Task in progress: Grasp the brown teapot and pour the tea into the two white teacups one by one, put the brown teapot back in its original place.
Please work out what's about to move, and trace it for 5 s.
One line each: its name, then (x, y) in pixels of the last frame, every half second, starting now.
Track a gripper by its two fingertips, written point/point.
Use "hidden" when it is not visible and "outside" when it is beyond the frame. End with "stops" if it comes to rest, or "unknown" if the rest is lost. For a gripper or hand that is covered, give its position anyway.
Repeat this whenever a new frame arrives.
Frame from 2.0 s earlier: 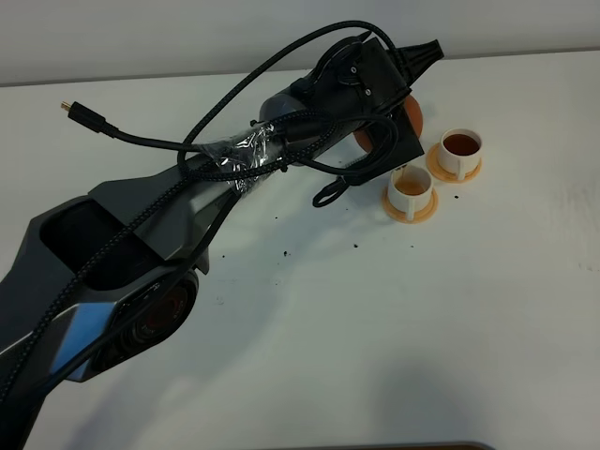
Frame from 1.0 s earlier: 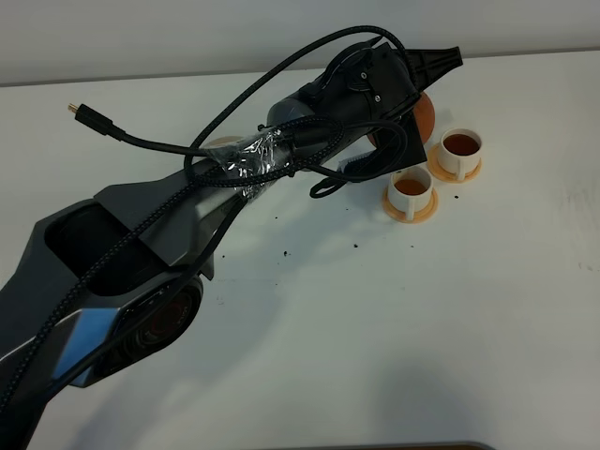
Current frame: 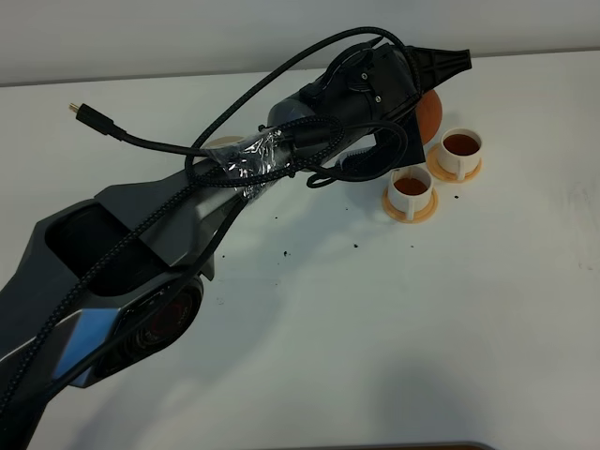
brown teapot: (408, 116) (410, 116) (412, 115) (413, 115) (418, 116) (419, 116) (421, 117) (423, 118) (418, 122) (400, 125) (351, 107)
black robot gripper: (390, 83)/(398, 82) (393, 82)/(402, 80) (396, 81)/(404, 80) (398, 81)/(406, 80) (403, 81)/(412, 80) (405, 81)/(413, 80) (407, 81)/(415, 81) (409, 83)/(417, 82) (401, 88)/(409, 87) (372, 100)/(380, 98) (310, 97)/(318, 97)

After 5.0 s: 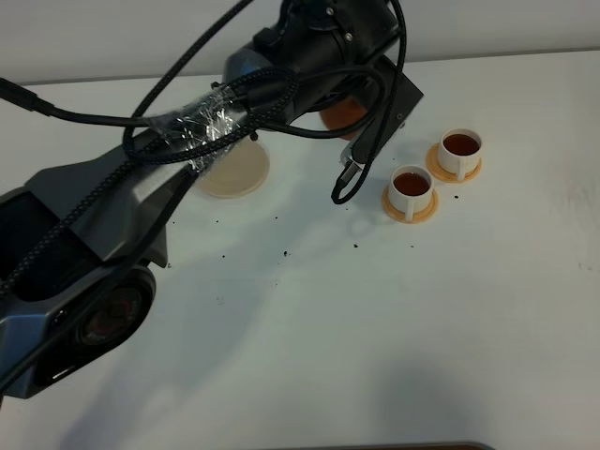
brown teapot: (351, 107) (354, 129) (351, 154) (345, 183) (329, 162) (275, 122) (213, 109) (219, 156) (222, 144) (225, 151) (224, 155)
black robot gripper: (310, 97)/(318, 97) (308, 133)/(314, 137) (303, 164)/(310, 170) (297, 195)/(305, 201) (284, 182)/(292, 187) (239, 150)/(247, 153) (188, 140)/(196, 142) (194, 182)/(203, 185) (199, 172)/(208, 175) (201, 179)/(210, 182) (192, 181)/(217, 186)

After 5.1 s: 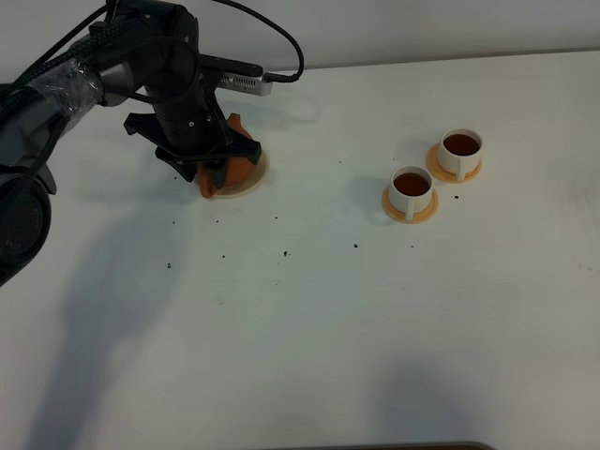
black robot gripper: (189, 181)/(219, 187) (145, 169)/(193, 181) (78, 211)/(133, 229) outside outside outside outside outside outside outside outside

